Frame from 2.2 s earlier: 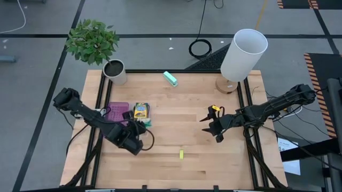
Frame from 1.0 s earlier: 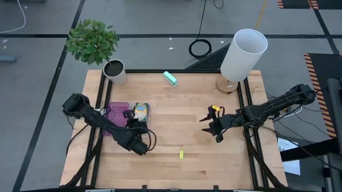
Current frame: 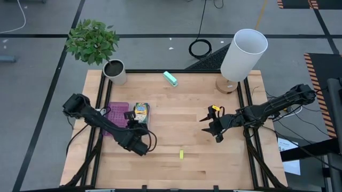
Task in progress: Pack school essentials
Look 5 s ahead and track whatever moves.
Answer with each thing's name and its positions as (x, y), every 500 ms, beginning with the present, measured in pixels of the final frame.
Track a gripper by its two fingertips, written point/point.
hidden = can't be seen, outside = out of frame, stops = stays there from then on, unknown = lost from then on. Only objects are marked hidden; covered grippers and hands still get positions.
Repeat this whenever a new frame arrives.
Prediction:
robot's left gripper: (138, 121)/(138, 121) (138, 121)/(138, 122) (139, 124)/(139, 125) (139, 125)/(140, 128) (141, 123)/(142, 131) (144, 123)/(146, 129) (156, 126)/(157, 130) (162, 134)/(164, 138) (168, 141)/(169, 145) (178, 145)/(178, 153) (182, 151)/(182, 159)
robot's right gripper: (202, 129)/(200, 121) (202, 129)/(200, 121) (202, 129)/(200, 121) (202, 129)/(200, 121) (202, 129)/(200, 121) (201, 129)/(200, 121) (198, 131)/(197, 123) (190, 147)/(187, 139) (189, 158)/(186, 151) (196, 168)/(193, 160) (198, 166)/(194, 158)

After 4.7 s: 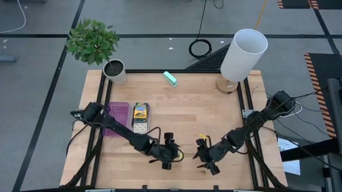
robot's left gripper: (180, 147)/(179, 155) (180, 152)/(181, 160) (177, 152)/(178, 160) (174, 148)/(176, 157) (174, 152)/(176, 159) (173, 153)/(176, 161) (179, 152)/(180, 161) (179, 150)/(181, 158) (180, 150)/(181, 158) (187, 149)/(187, 157) (172, 145)/(174, 154)
robot's right gripper: (197, 167)/(193, 159) (196, 165)/(193, 157) (186, 164)/(185, 157) (175, 163)/(175, 158) (184, 155)/(184, 150) (194, 149)/(194, 145) (195, 149)/(195, 144) (195, 150)/(195, 145) (194, 150)/(193, 146) (195, 150)/(194, 146) (190, 158)/(186, 151)

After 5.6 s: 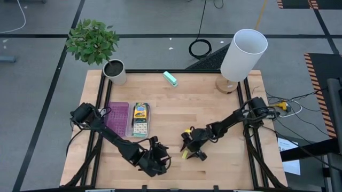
yellow eraser: (185, 154) (185, 154) (185, 155) (185, 155) (185, 155) (184, 154) (184, 154) (184, 154) (184, 153) (186, 149) (188, 144)
robot's left gripper: (169, 148)/(171, 157) (169, 148)/(171, 157) (169, 148)/(172, 156) (171, 149)/(173, 157) (173, 148)/(175, 157) (173, 148)/(175, 157) (173, 148)/(175, 157) (173, 148)/(175, 157) (173, 148)/(176, 156) (173, 146)/(176, 155) (178, 141)/(184, 154)
robot's right gripper: (187, 159)/(181, 151) (186, 158)/(183, 154) (187, 158)/(182, 150) (189, 155)/(185, 149) (188, 154)/(185, 148) (187, 154)/(184, 148) (186, 152)/(185, 149) (186, 152)/(185, 150) (186, 152)/(185, 149) (188, 151)/(186, 148) (191, 144)/(190, 141)

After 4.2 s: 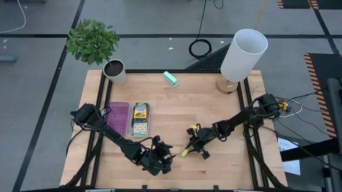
yellow eraser: (185, 153) (187, 147) (189, 142) (190, 139) (191, 137) (191, 136) (191, 136) (191, 136) (187, 137) hidden hidden
robot's left gripper: (173, 147)/(176, 155) (173, 144)/(178, 156) (182, 142)/(186, 153) (183, 137)/(188, 147) (187, 133)/(192, 142) (188, 134)/(191, 139) (190, 136)/(191, 137) (190, 137)/(190, 138) (178, 134)/(179, 135) (154, 126)/(154, 126) (136, 122)/(136, 122)
robot's right gripper: (186, 152)/(185, 149) (190, 148)/(188, 145) (192, 142)/(191, 139) (193, 140)/(193, 137) (194, 139)/(194, 136) (194, 136)/(195, 133) (194, 136)/(195, 133) (195, 140)/(195, 132) (197, 147)/(197, 136) (195, 150)/(194, 139) (195, 148)/(194, 137)

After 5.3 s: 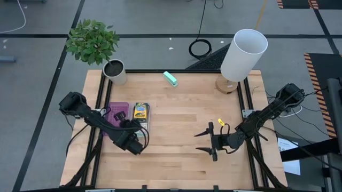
robot's left gripper: (130, 122)/(130, 122) (128, 121)/(128, 122) (129, 121)/(129, 122) (131, 119)/(132, 124) (134, 121)/(135, 127) (151, 119)/(153, 125) (166, 122)/(166, 123) (165, 119)/(165, 119) (155, 116)/(155, 116) (147, 115)/(147, 115) (145, 114)/(145, 115)
robot's right gripper: (195, 148)/(194, 137) (194, 146)/(194, 135) (194, 146)/(194, 135) (195, 146)/(194, 135) (195, 146)/(194, 135) (195, 146)/(194, 134) (200, 140)/(200, 131) (203, 130)/(203, 129) (204, 123)/(204, 123) stops

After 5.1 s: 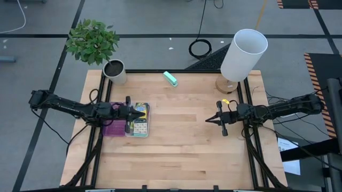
robot's left gripper: (145, 114)/(145, 114) (145, 115)/(145, 115) (142, 117)/(142, 117) (138, 116)/(138, 116) (138, 115)/(138, 115) (138, 115)/(138, 115) (139, 115)/(139, 115) (136, 115)/(136, 115) (133, 115)/(133, 115) stops
robot's right gripper: (205, 121)/(205, 121) (207, 121)/(207, 121) (208, 121)/(208, 121) (212, 120)/(212, 120) (214, 114)/(214, 114) stops

